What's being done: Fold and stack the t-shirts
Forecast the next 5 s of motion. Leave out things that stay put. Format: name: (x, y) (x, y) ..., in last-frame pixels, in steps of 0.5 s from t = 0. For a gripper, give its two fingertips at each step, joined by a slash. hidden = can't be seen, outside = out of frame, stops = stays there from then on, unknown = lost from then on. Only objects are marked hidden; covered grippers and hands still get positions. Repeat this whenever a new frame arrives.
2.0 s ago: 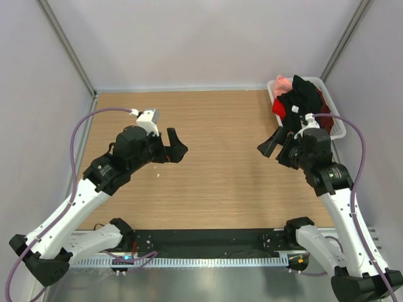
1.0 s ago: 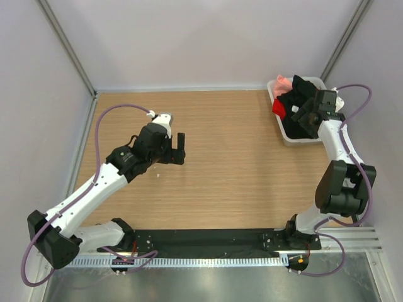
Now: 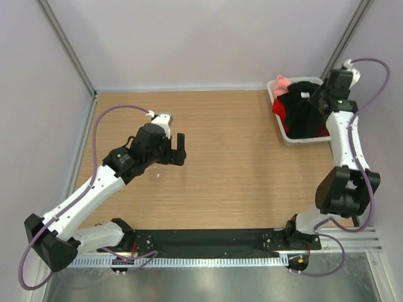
black t-shirt: (302, 109) (287, 118) (266, 169) (266, 169) (238, 164) (221, 176) (224, 171) (224, 171) (224, 171) (222, 169) (209, 169)
robot's left gripper: (163, 151)/(185, 154) (150, 139)/(173, 137) (167, 162)/(185, 161) (190, 176)/(206, 175) (146, 157)/(166, 149) (139, 168)/(156, 159) (165, 175)/(180, 171) (178, 188)/(193, 190) (192, 191)/(207, 199) (182, 173)/(182, 173) (139, 159)/(140, 158)
robot's right gripper: (314, 98)/(314, 98) (294, 85)/(294, 85) (250, 164)/(250, 164) (260, 158)/(260, 158) (206, 152)/(206, 152) (217, 152)/(218, 152) (228, 141)/(234, 143) (235, 155)/(242, 157) (238, 156)/(245, 158) (238, 155)/(246, 157) (233, 159)/(242, 160)

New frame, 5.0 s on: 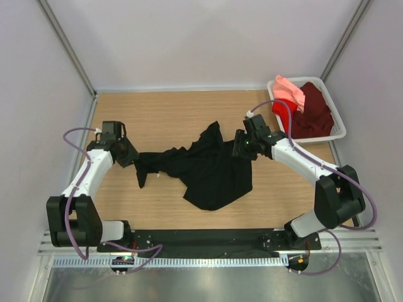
black t-shirt: (208, 169) (208, 169) (208, 169) (206, 161) (197, 115) (200, 128) (201, 132) stops
robot's left gripper: (134, 162)/(139, 158) (167, 133)/(183, 130) (190, 140)/(204, 142) (194, 142)/(194, 142) (145, 78)/(145, 78) (121, 153)/(136, 147) (143, 137)/(157, 130) (152, 147)/(165, 143) (173, 127)/(184, 127) (176, 130)/(187, 130) (179, 131)/(179, 131)
robot's right gripper: (231, 155)/(240, 157) (228, 142)/(238, 144) (242, 134)/(251, 137) (246, 137)/(246, 137) (266, 82)/(266, 82) (267, 147)/(267, 147) (258, 154)/(258, 154) (256, 155)/(256, 155) (252, 157)/(252, 157) stops

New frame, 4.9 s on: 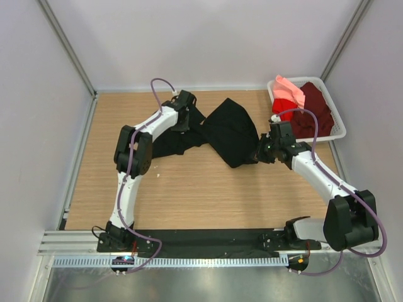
robot's left gripper: (178, 131)/(181, 131) (168, 128)/(168, 128) (139, 165)/(150, 160) (145, 165)/(155, 159) (146, 162)/(155, 155) (144, 165)/(153, 157) (145, 162)/(151, 156) (145, 157)/(151, 152) (147, 156)/(153, 150) (153, 153)/(158, 148) (152, 156)/(155, 154)

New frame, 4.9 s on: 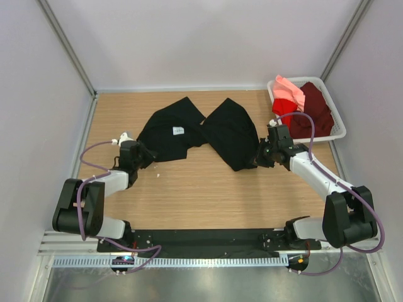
black t-shirt: (200, 133) (200, 131) (199, 130) (199, 129) (198, 133) (198, 159) (196, 175) stops
robot's left gripper: (152, 156)/(156, 153) (144, 144)/(144, 144) (97, 97)/(97, 97) (111, 119)/(111, 119) (73, 106)/(73, 106) (87, 120)/(87, 120) (110, 146)/(110, 146) (119, 152)/(119, 152) (124, 151)/(124, 151) stops
robot's right gripper: (251, 163)/(251, 163) (256, 157)/(256, 157) (286, 114)/(286, 114) (275, 121)/(275, 121) (296, 81)/(296, 81) (303, 80)/(303, 80) (245, 123)/(250, 125) (251, 126)/(261, 133) (248, 202)/(258, 208) (240, 207)/(248, 215) (236, 212)/(244, 219)

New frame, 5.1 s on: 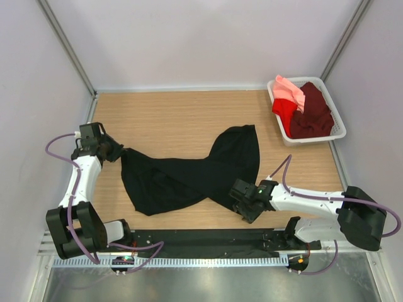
black t-shirt: (196, 175) (196, 175) (194, 172) (185, 159) (220, 157) (204, 136) (196, 95) (198, 112) (202, 142) (190, 108) (182, 95)
robot's left gripper: (125, 150)/(125, 150) (125, 150)/(125, 150) (125, 150)/(125, 150) (106, 117)/(106, 117) (84, 105)/(84, 105) (96, 68)/(96, 68) (95, 45)/(95, 45) (92, 118)/(92, 118) (79, 102)/(79, 102) (86, 48)/(86, 48) (88, 98)/(88, 98)
robot's right gripper: (237, 211)/(244, 219) (238, 208)/(244, 216) (247, 210)/(247, 210) (271, 141)/(271, 141) (341, 124)/(341, 124) (249, 56)/(249, 56) (290, 44)/(290, 44) (296, 118)/(296, 118) (295, 101)/(295, 101) (271, 52)/(271, 52) (290, 82)/(290, 82)

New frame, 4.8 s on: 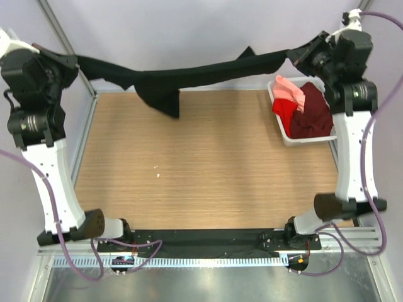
black t-shirt: (178, 79) (190, 120) (199, 150) (200, 149) (201, 148) stops
robot's left gripper: (74, 56)/(74, 56) (113, 160)/(113, 160) (118, 169)/(118, 169) (126, 162)/(126, 162) (132, 151)/(132, 151) (136, 148)/(136, 148) (135, 148)/(135, 148) (130, 144)/(136, 140) (129, 156)/(141, 150) (124, 173)/(134, 165) (131, 173)/(136, 169)
robot's right gripper: (289, 53)/(289, 53) (275, 156)/(275, 156) (274, 177)/(274, 177) (277, 179)/(277, 179) (278, 180)/(278, 180) (278, 177)/(278, 177) (278, 175)/(278, 175) (276, 166)/(282, 170) (269, 169)/(273, 171) (272, 184)/(276, 186) (255, 170)/(260, 173)

